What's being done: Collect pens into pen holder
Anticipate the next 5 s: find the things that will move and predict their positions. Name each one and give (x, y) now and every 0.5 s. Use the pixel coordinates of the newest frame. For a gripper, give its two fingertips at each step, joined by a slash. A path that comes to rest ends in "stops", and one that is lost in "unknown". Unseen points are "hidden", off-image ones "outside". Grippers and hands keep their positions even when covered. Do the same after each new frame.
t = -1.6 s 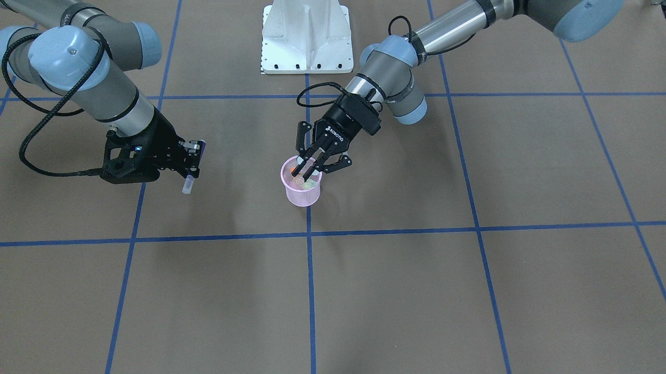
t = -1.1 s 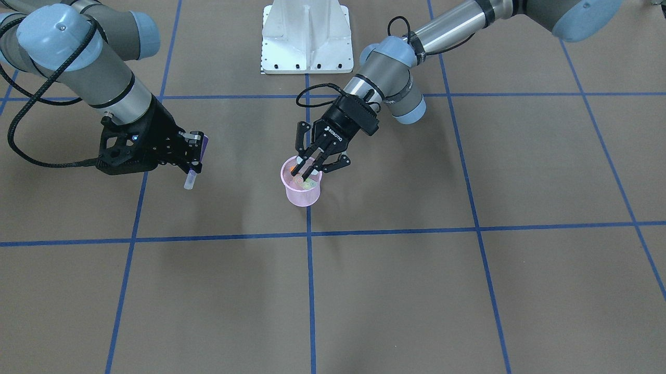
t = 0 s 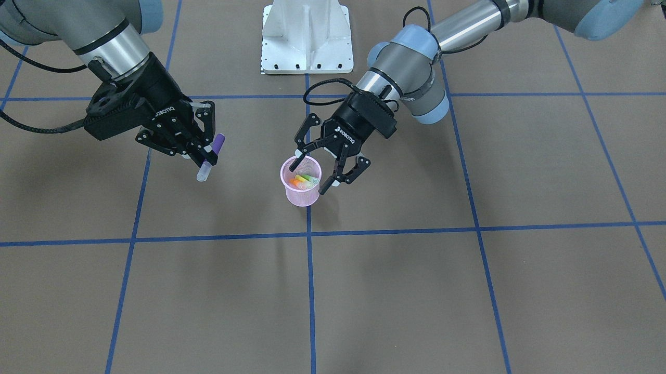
purple highlighter pen: (211, 158) (233, 160) (254, 162) (273, 161) (286, 163) (290, 167) (293, 169) (295, 173) (296, 179) (298, 184) (298, 184)
robot's left gripper: (317, 193)/(290, 172) (388, 211)/(352, 196) (449, 213)/(403, 200) (481, 219)/(436, 207) (489, 220)/(443, 209) (490, 220)/(445, 210) (491, 221)/(446, 212) (491, 222)/(446, 212) (514, 220)/(466, 212) (567, 201)/(515, 197) outside/(608, 184)
robot's right gripper: (218, 162)/(210, 165) (231, 165)/(222, 169) (268, 158)/(260, 162) (291, 159)/(283, 162) (291, 169)/(283, 171) (296, 171)/(288, 173) (301, 170)/(293, 173) (310, 164)/(288, 171) (318, 140)/(278, 157) (240, 152)/(192, 162) (122, 163)/(69, 170)

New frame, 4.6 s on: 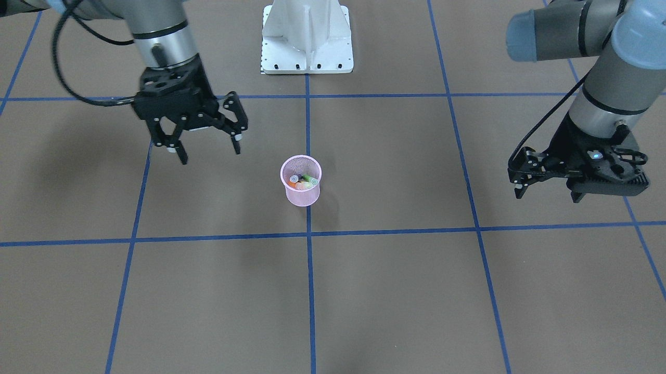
robot's left gripper: (590, 198)/(536, 192) outside/(623, 183) outside/(652, 182) outside outside outside outside outside outside outside outside
robot's right gripper: (205, 155)/(155, 163) (95, 170)/(42, 174) (19, 198)/outside outside outside outside outside outside outside stops

